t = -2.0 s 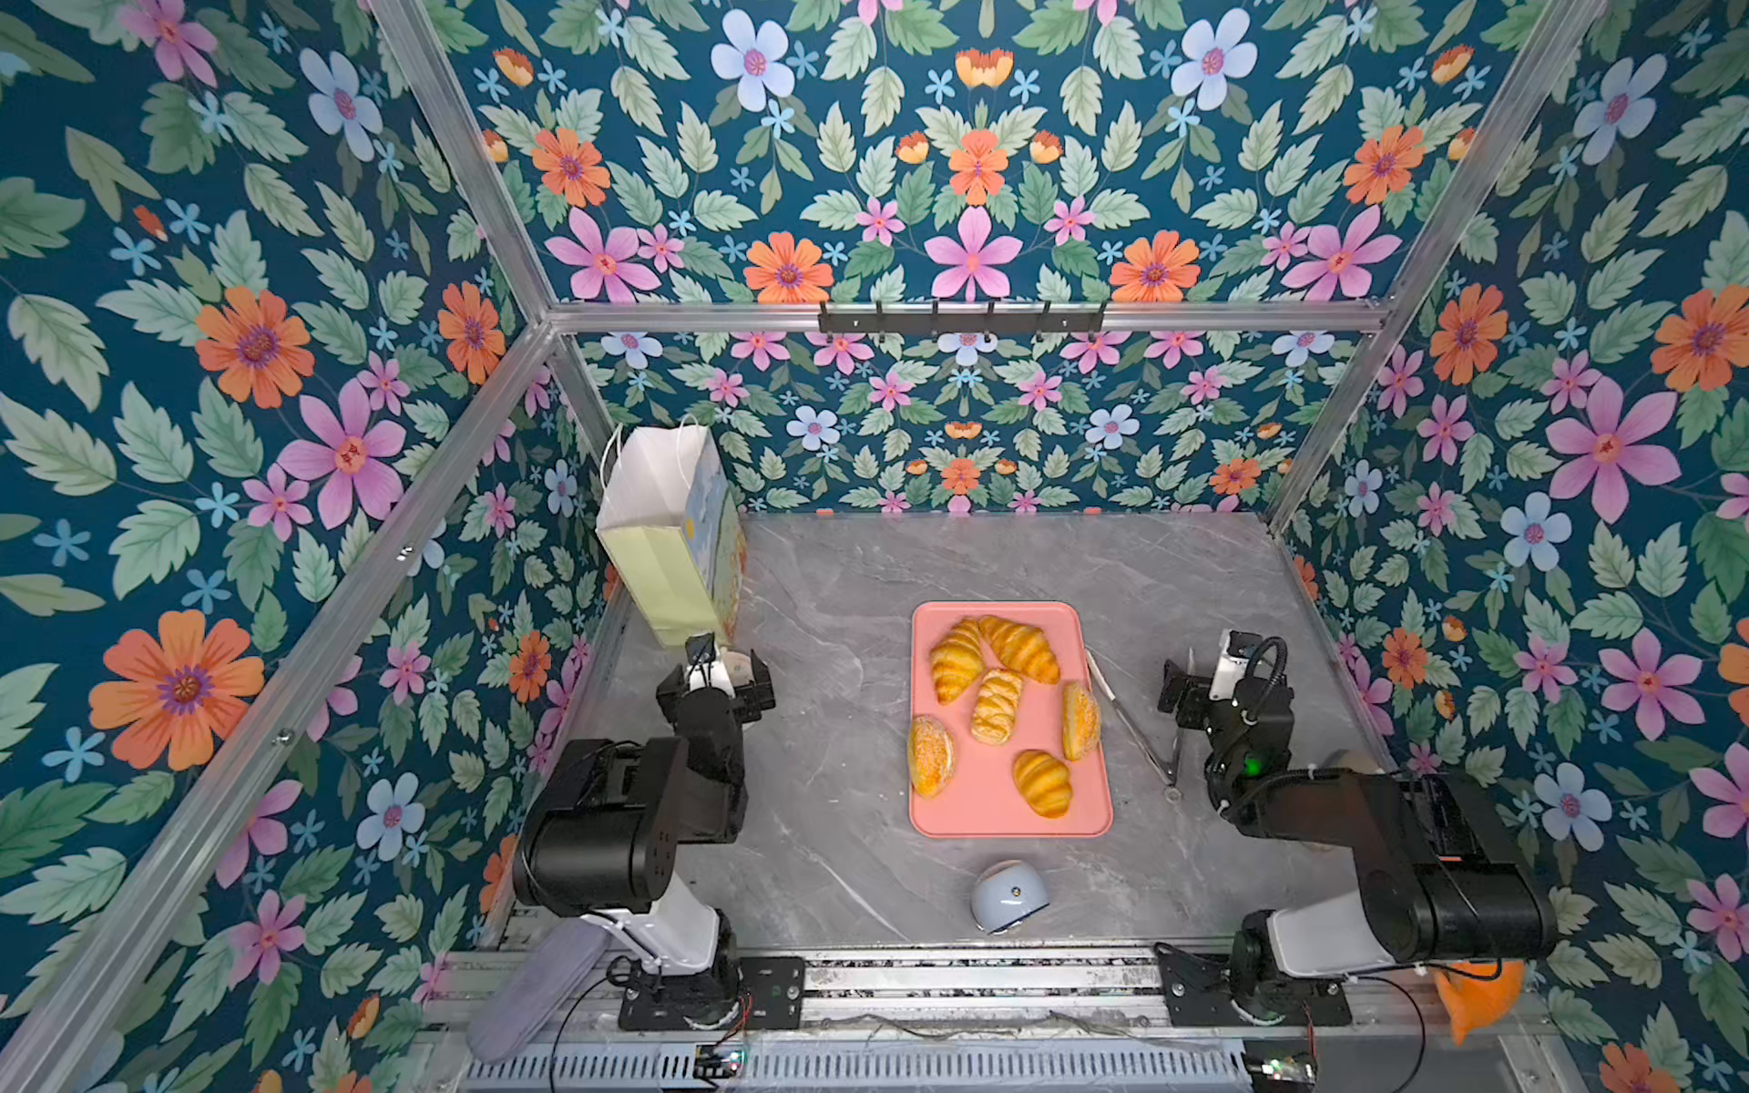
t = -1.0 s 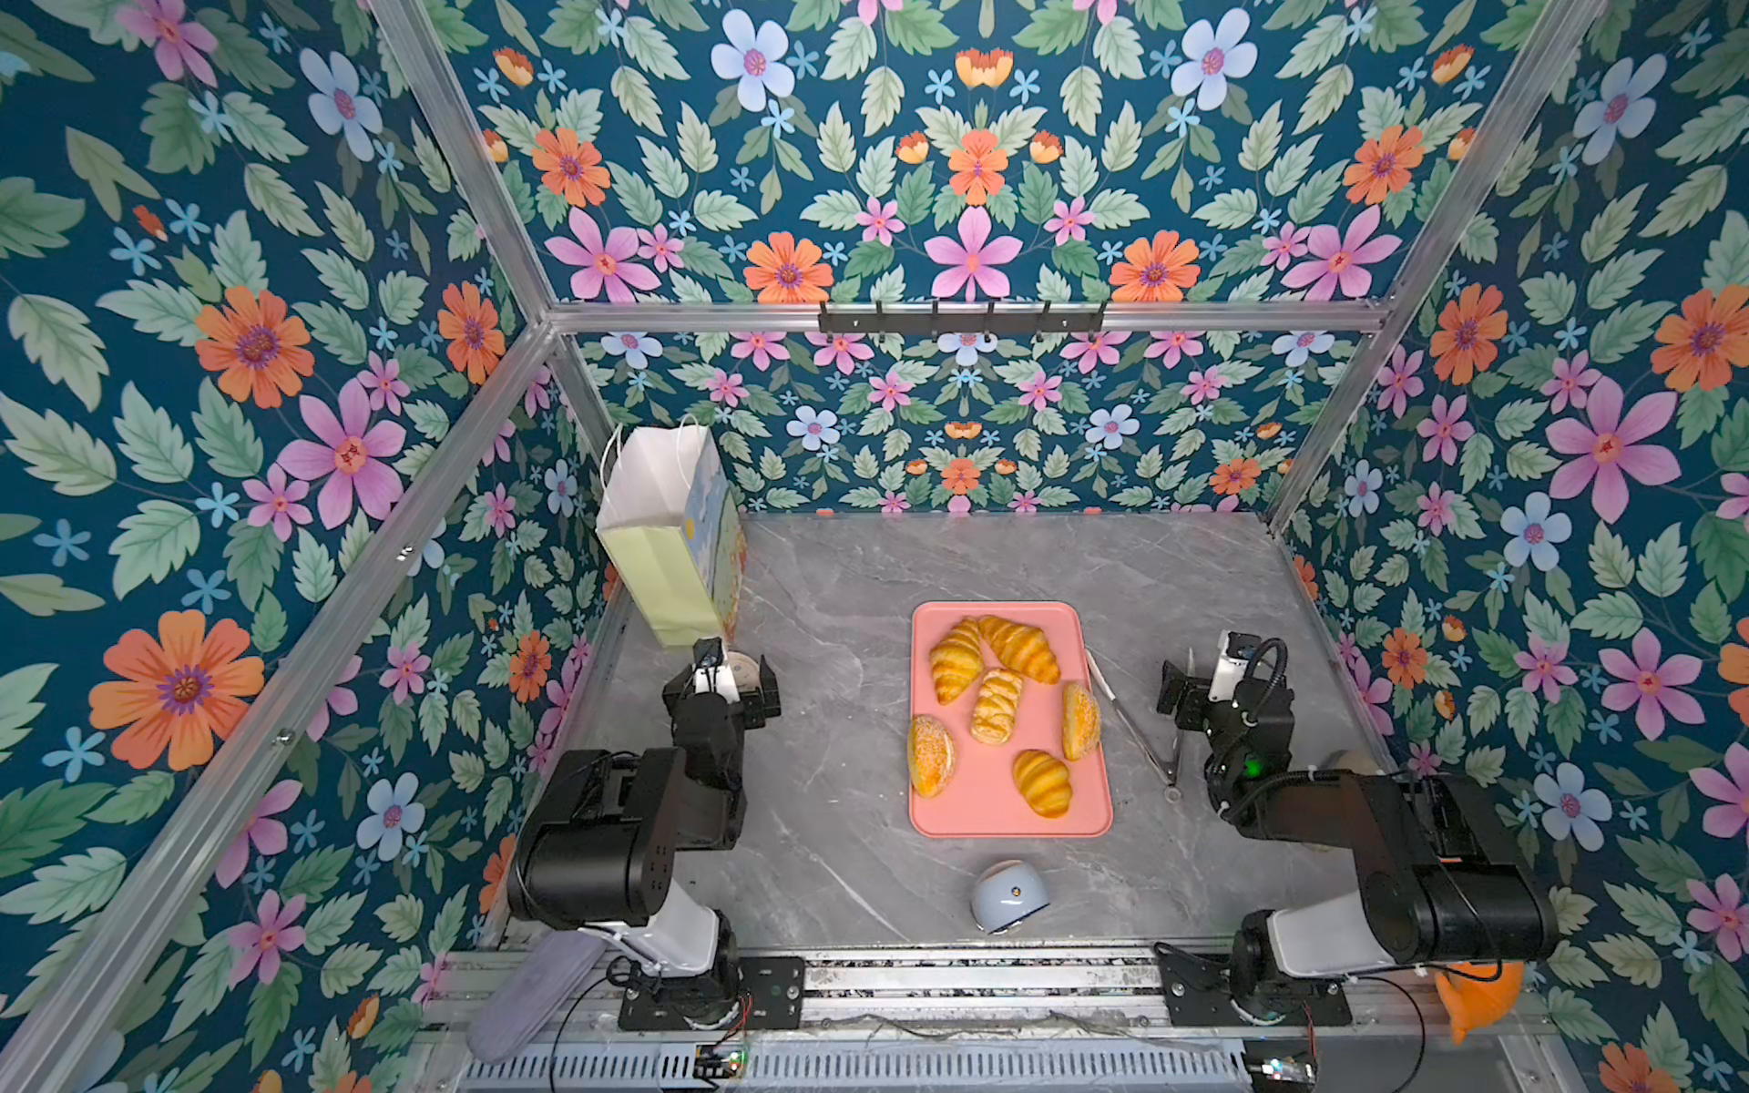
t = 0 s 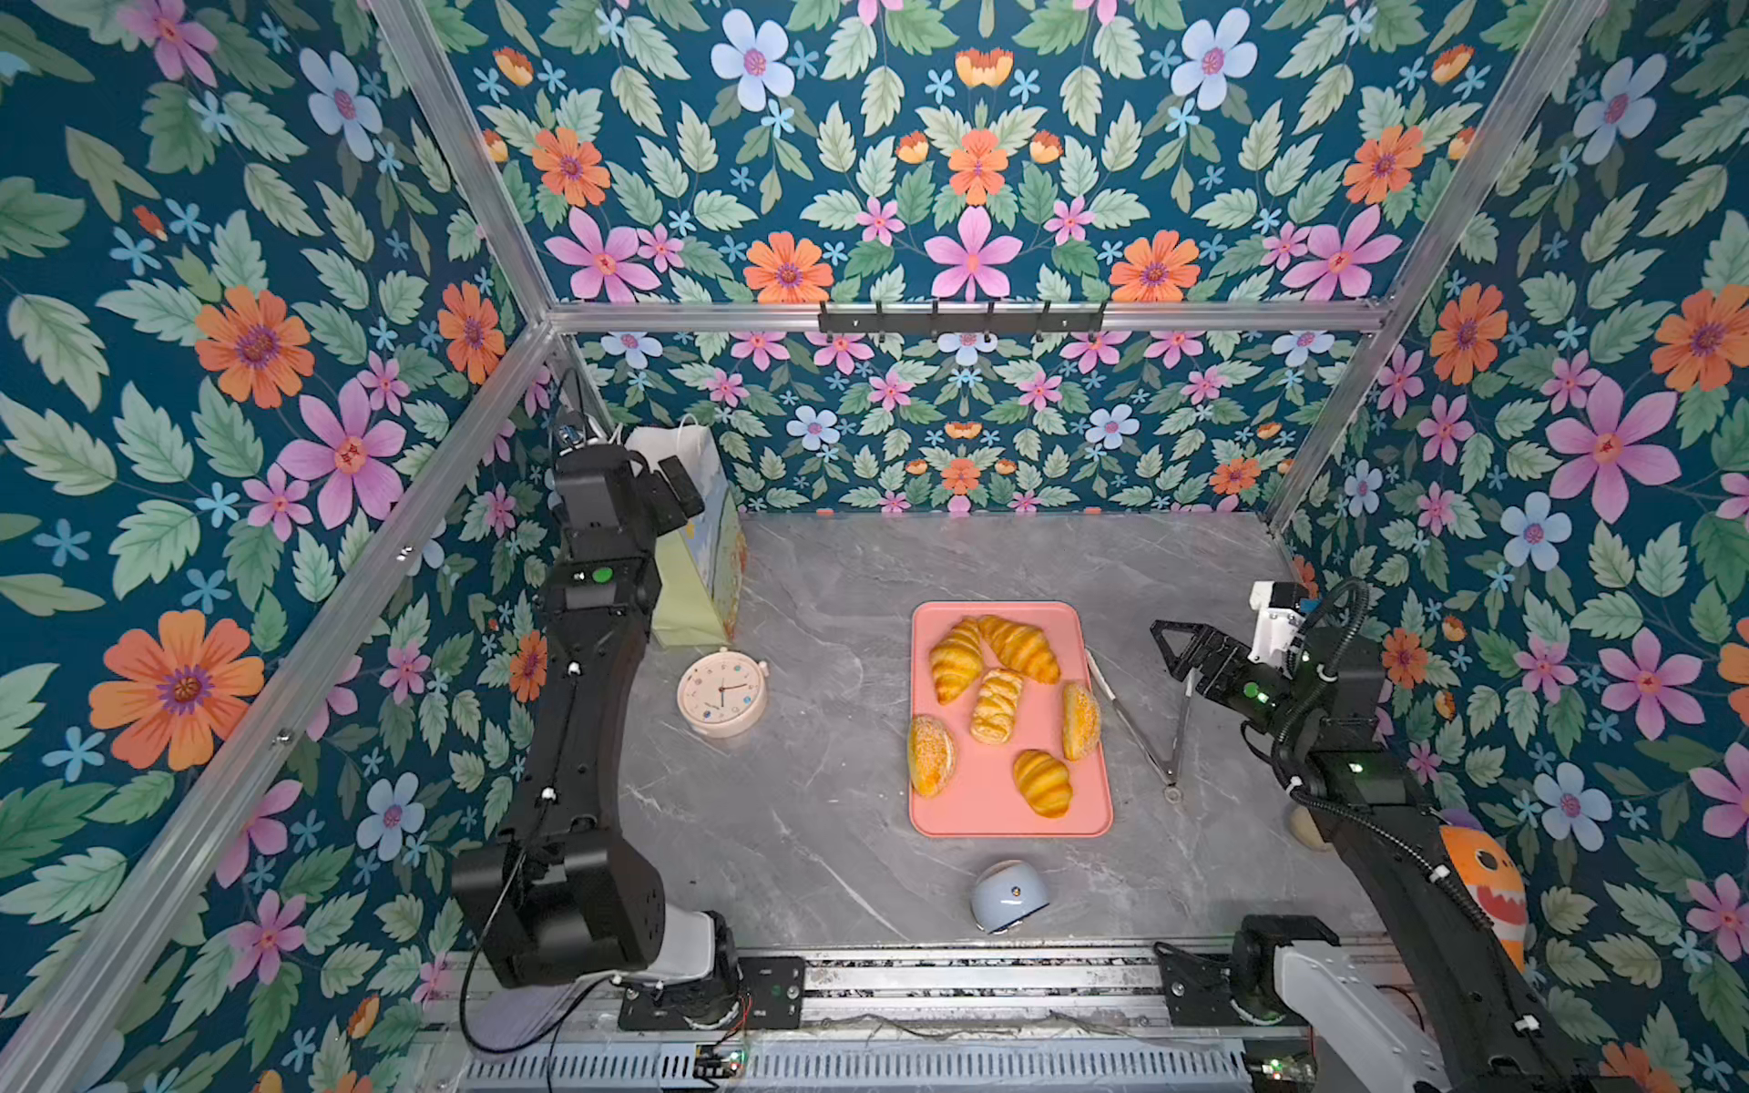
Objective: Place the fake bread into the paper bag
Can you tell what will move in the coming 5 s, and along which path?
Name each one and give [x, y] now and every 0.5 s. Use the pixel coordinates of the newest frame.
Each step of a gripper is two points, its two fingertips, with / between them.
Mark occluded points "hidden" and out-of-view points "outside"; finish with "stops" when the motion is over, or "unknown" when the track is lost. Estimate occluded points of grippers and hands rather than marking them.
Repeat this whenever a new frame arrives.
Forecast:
green and white paper bag: [672, 536] [672, 536] [672, 536] [675, 536] [697, 532] [738, 525] [815, 558] [847, 599] [849, 617] stops
left gripper: [626, 459]/[675, 456] [612, 445]/[645, 440] [602, 456]/[619, 456] [611, 459]/[620, 459] [638, 458]/[646, 458] [686, 456]/[694, 456] [767, 490]/[776, 490] [792, 543]/[800, 543] [792, 564]/[800, 564] stops
right gripper: [1153, 626]/[1186, 678] [1131, 672]/[1167, 724] [1126, 687]/[1168, 736] [1125, 690]/[1167, 740] [1124, 692]/[1167, 743] [1126, 694]/[1167, 743] [1126, 694]/[1167, 746] [1125, 694]/[1163, 743] [1122, 699]/[1162, 745] [1130, 716]/[1163, 753] [1143, 728]/[1169, 759]

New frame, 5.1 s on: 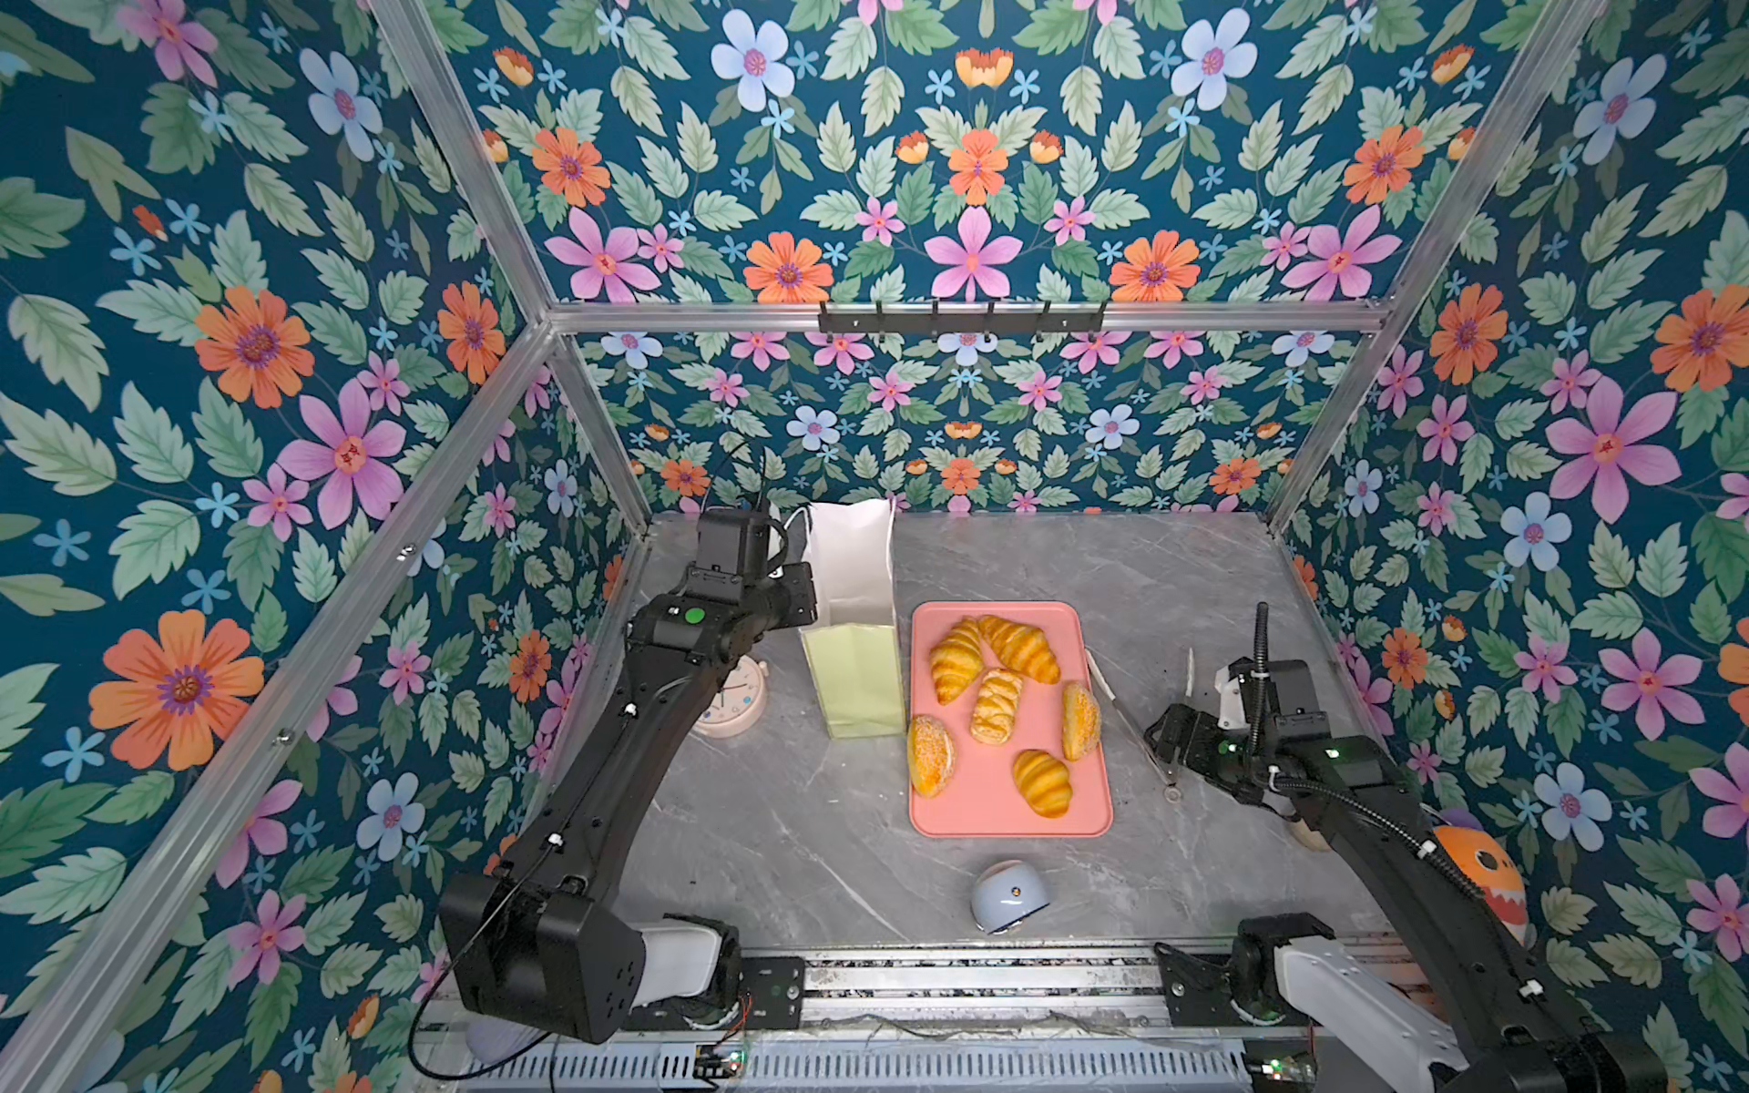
metal tongs with white tips: [1153, 716] [1153, 716] [1153, 716] [1153, 716] [1153, 716] [1152, 713] [1150, 707] [1148, 705] [1151, 702] [1156, 700] [1124, 670]
left gripper: [801, 566]/[809, 566] [797, 556]/[812, 559] [793, 547]/[813, 553] [795, 552]/[819, 560] [798, 557]/[825, 565] [798, 558]/[826, 566] [798, 560]/[828, 568] [798, 561]/[825, 569] [799, 563]/[827, 571] [806, 566]/[836, 571] [920, 575]/[957, 603]
right gripper: [1145, 730]/[1170, 760] [1144, 735]/[1175, 762] [1140, 735]/[1178, 761] [1129, 732]/[1180, 755] [1124, 732]/[1183, 754] [1123, 729]/[1180, 747] [1129, 726]/[1172, 743] [1129, 724]/[1167, 737] [1134, 724]/[1164, 735] [1137, 727]/[1164, 732] [1114, 700]/[1137, 710]

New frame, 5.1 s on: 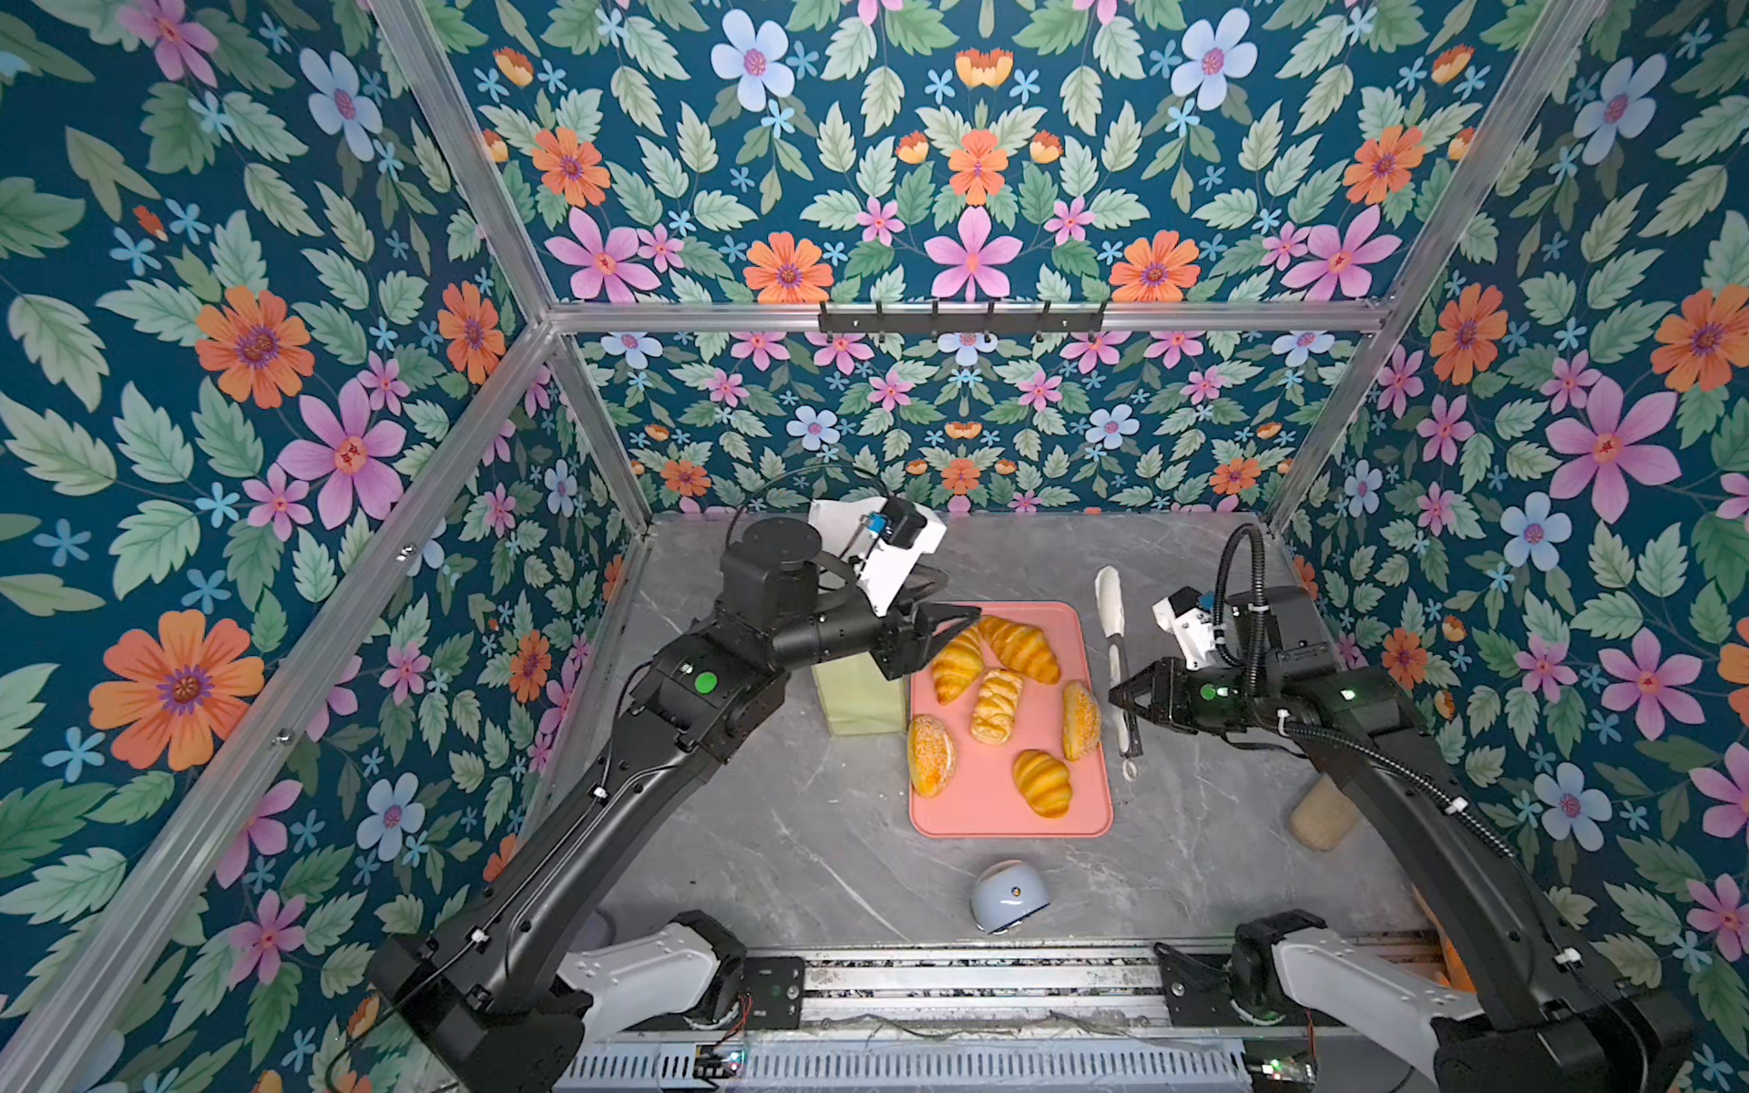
metal tongs with white tips: [1118, 664] [1066, 711] [1049, 732] [1046, 739] [1045, 744] [1047, 750] [1050, 749] [1055, 745] stops
left gripper: [943, 577]/[981, 609] [992, 665]/[1009, 706] [1030, 726]/[1026, 762] [1054, 762]/[1037, 791] [1059, 768]/[1044, 795] [1058, 765]/[1045, 789] [1060, 760]/[1049, 781] [1064, 750]/[1053, 772] stops
right gripper: [1110, 694]/[1131, 705] [1069, 744]/[1088, 737] [1056, 757]/[1075, 746] [1054, 757]/[1072, 746] [1049, 759]/[1066, 747] [1042, 760]/[1066, 756] [1049, 749]/[1087, 768] [1066, 738]/[1108, 768] stops

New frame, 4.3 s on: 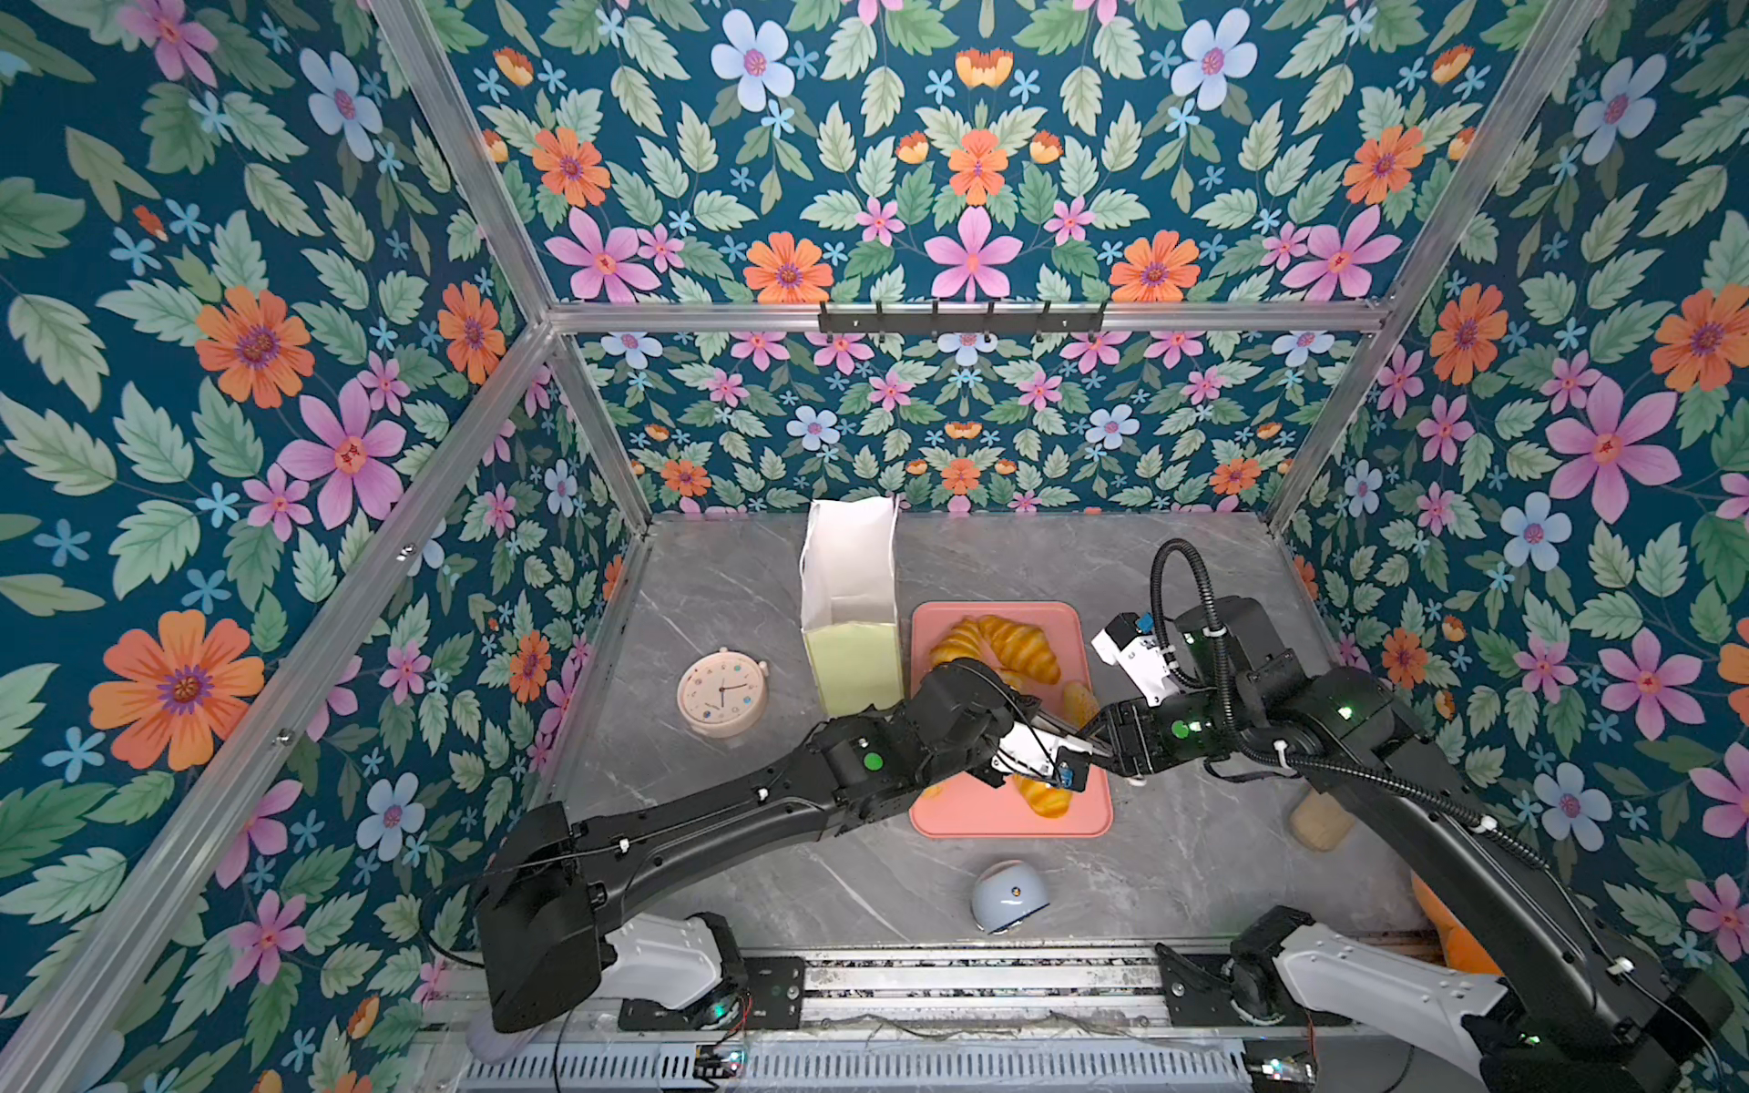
metal tongs with white tips: [1058, 741] [1061, 738] [1064, 736] [1067, 735] [1077, 732] [1099, 716] [1098, 696] [1076, 692] [1049, 695] [1034, 700] [1023, 707]
left gripper: [1066, 743]/[1055, 768] [1069, 742]/[1057, 771] [1072, 741]/[1059, 774] [1060, 728]/[1044, 772] [999, 669]/[998, 738] [914, 575]/[961, 634] [807, 521]/[853, 532] [786, 551]/[829, 554] [784, 562]/[822, 564] [782, 568]/[818, 571] [780, 574]/[814, 577]
right gripper: [1066, 738]/[1104, 768] [1068, 739]/[1104, 769] [1070, 740]/[1104, 770] [1071, 742]/[1105, 771] [1075, 748]/[1110, 761] [1101, 737]/[1122, 719] [1095, 712]/[1114, 695] [1075, 708]/[1094, 689] [1051, 709]/[1071, 690] [1030, 716]/[1053, 695] [1014, 722]/[1042, 700]

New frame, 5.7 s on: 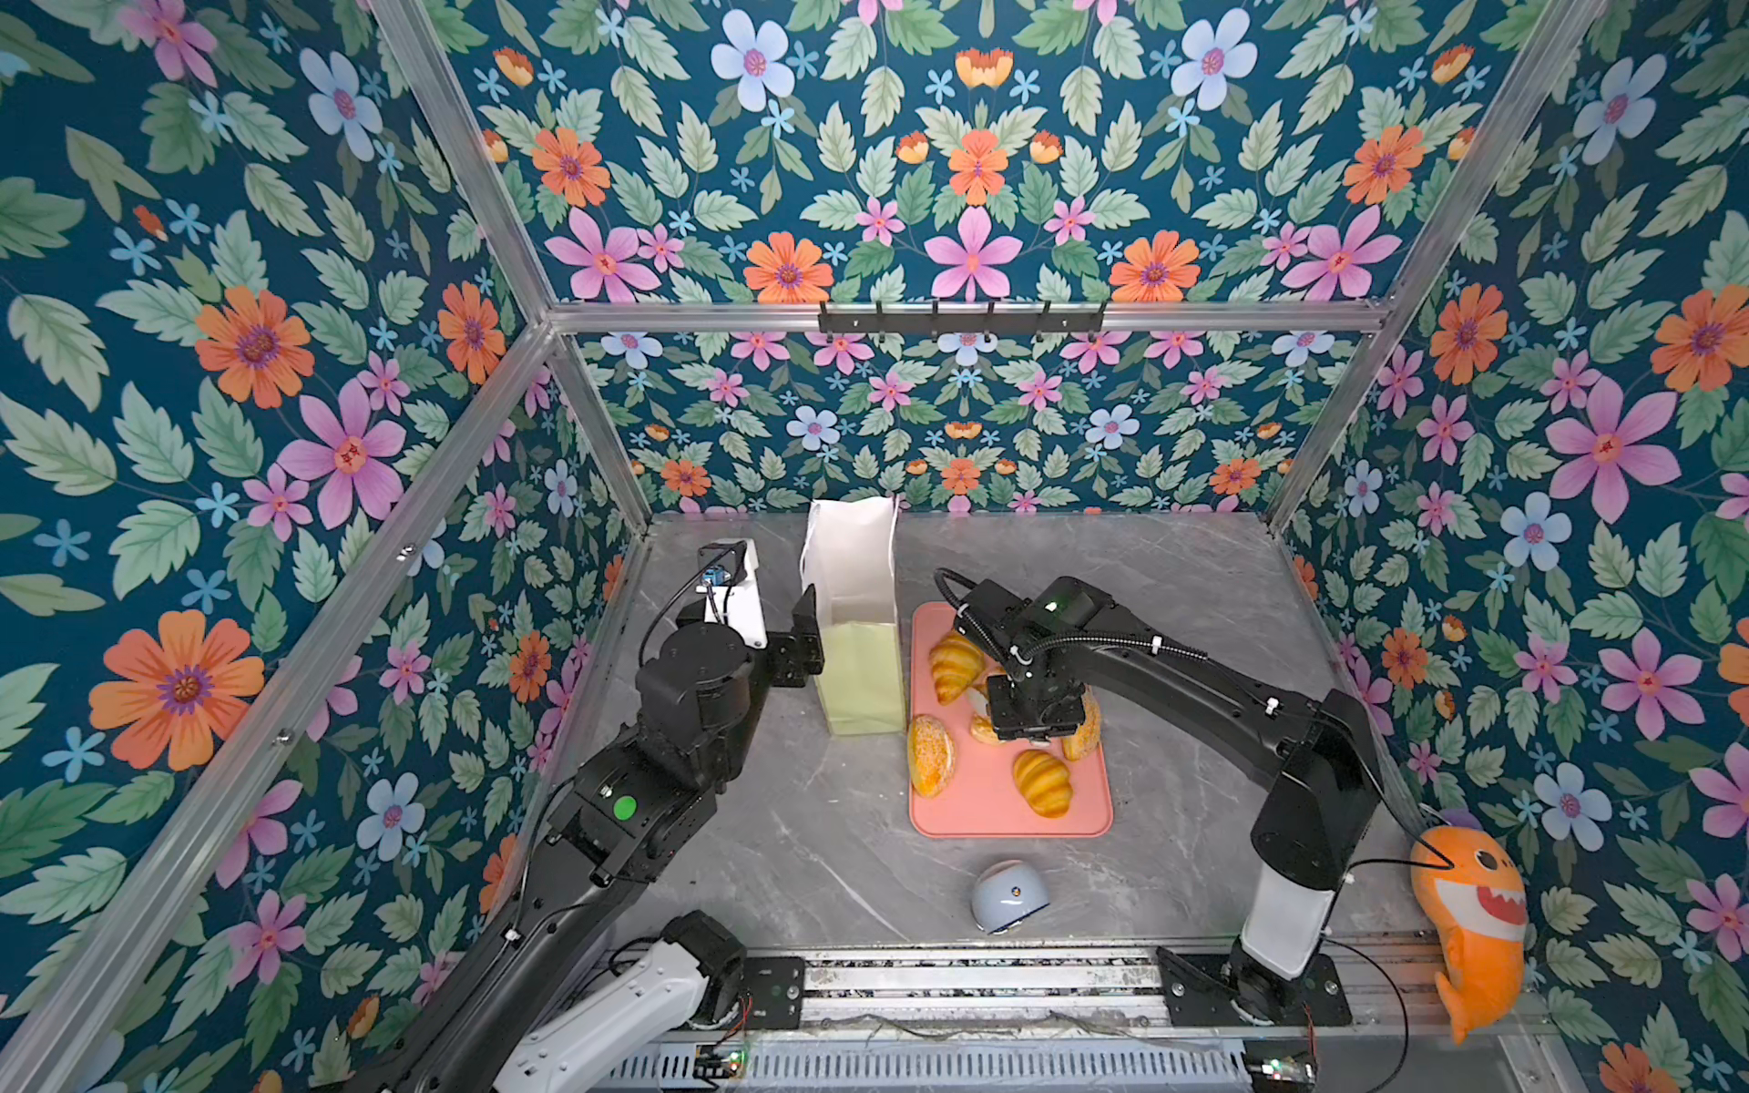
metal tongs with white tips: [1019, 713] [1022, 713] [1022, 705] [1033, 648] [1006, 598] [959, 582] [920, 593] [913, 595] [904, 596] stops
pale striped bread roll: [995, 705] [1003, 705] [1000, 702] [987, 621] [947, 559] [895, 544] [856, 561] [860, 564] stops
left gripper: [782, 582]/[814, 585] [792, 585]/[828, 587] [801, 582]/[836, 585] [800, 559]/[831, 559] [795, 547]/[819, 545] [793, 557]/[814, 557] [791, 565]/[811, 569] stops
right gripper: [1003, 724]/[1036, 708] [1006, 724]/[1033, 710] [1008, 716]/[1036, 702] [1024, 662]/[1047, 643] [1016, 623]/[1035, 602] [978, 610]/[998, 592] [938, 617]/[956, 601] [926, 615]/[943, 599] [911, 615]/[927, 597] [900, 615]/[916, 596] [894, 616]/[910, 597]

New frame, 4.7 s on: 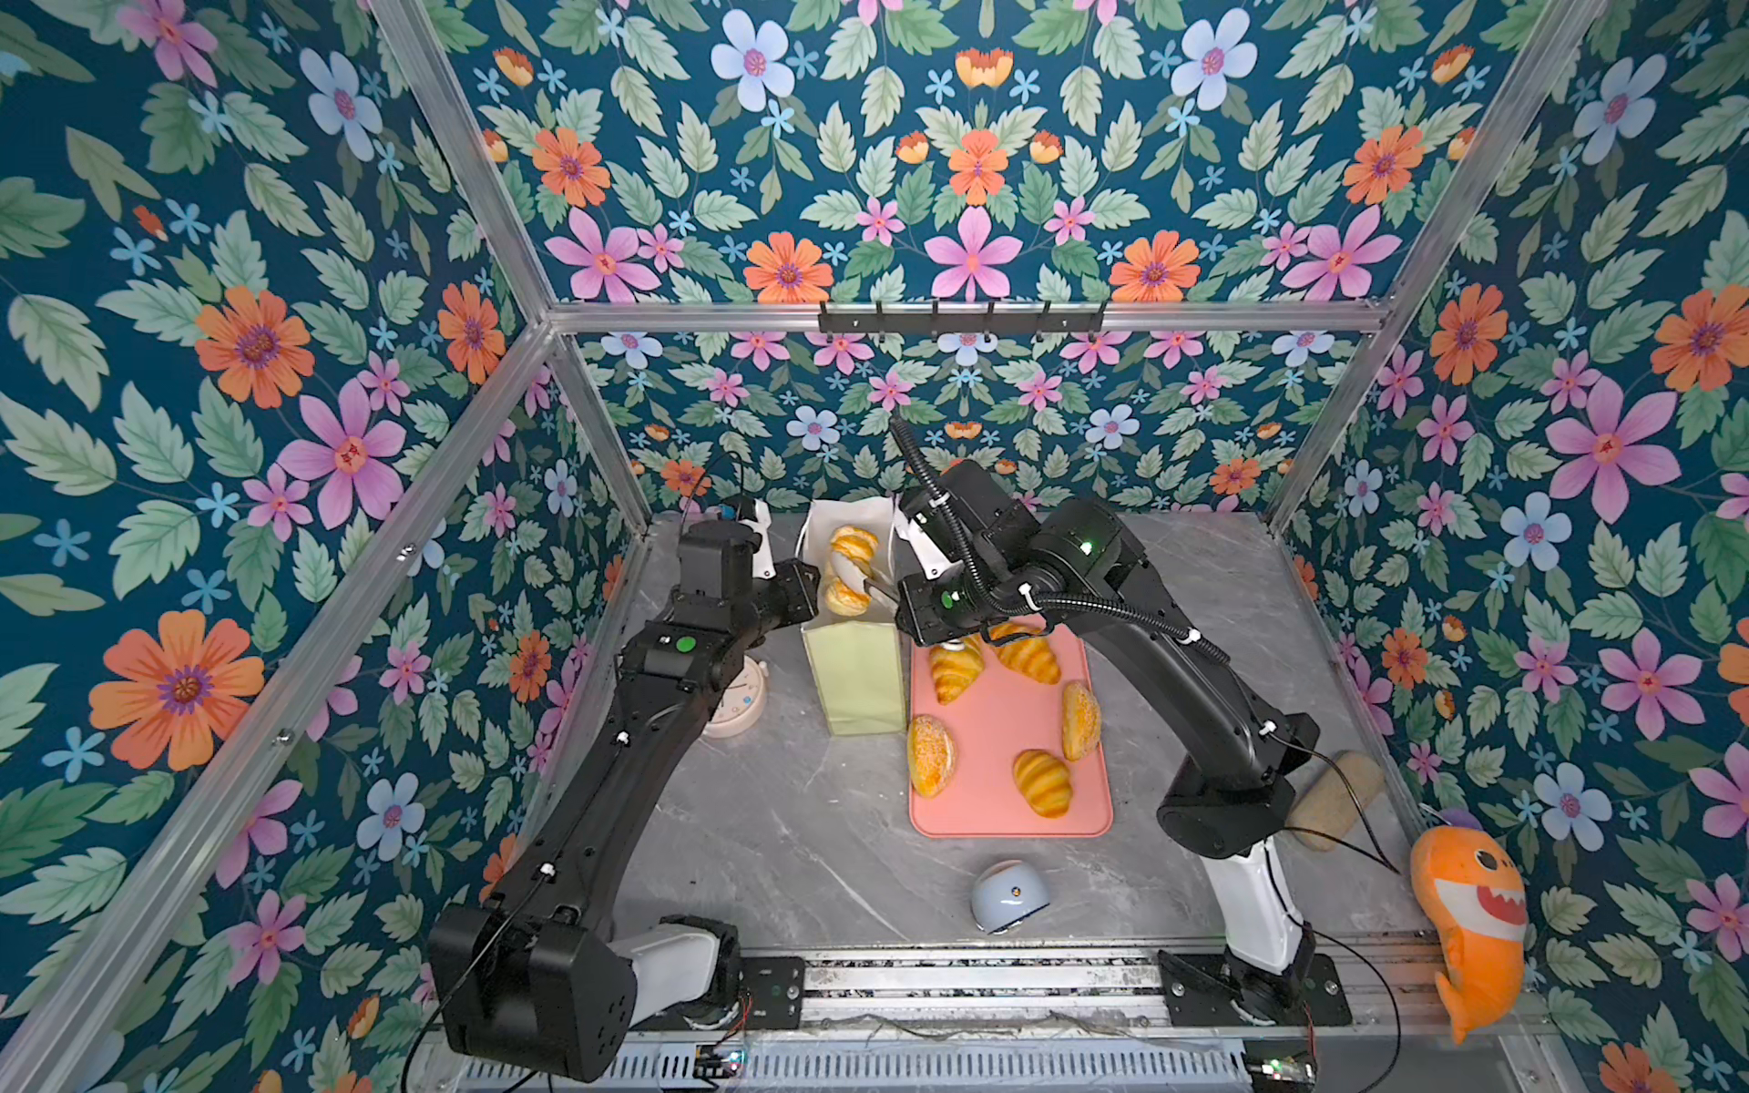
metal tongs with white tips: [894, 596] [890, 598] [887, 600] [883, 603] [883, 600] [888, 577] [966, 580] [1096, 638] [1148, 692] [1137, 721] [1123, 724]
right gripper: [896, 615]/[913, 596] [892, 617]/[909, 598] [888, 618]/[904, 599] [885, 620]/[902, 601] [886, 617]/[905, 598] [904, 604]/[923, 585] [985, 613]/[1007, 594] [1106, 666]/[1128, 645] [1141, 702]/[1167, 685] [1120, 727]/[1153, 710] [1110, 730]/[1142, 713]

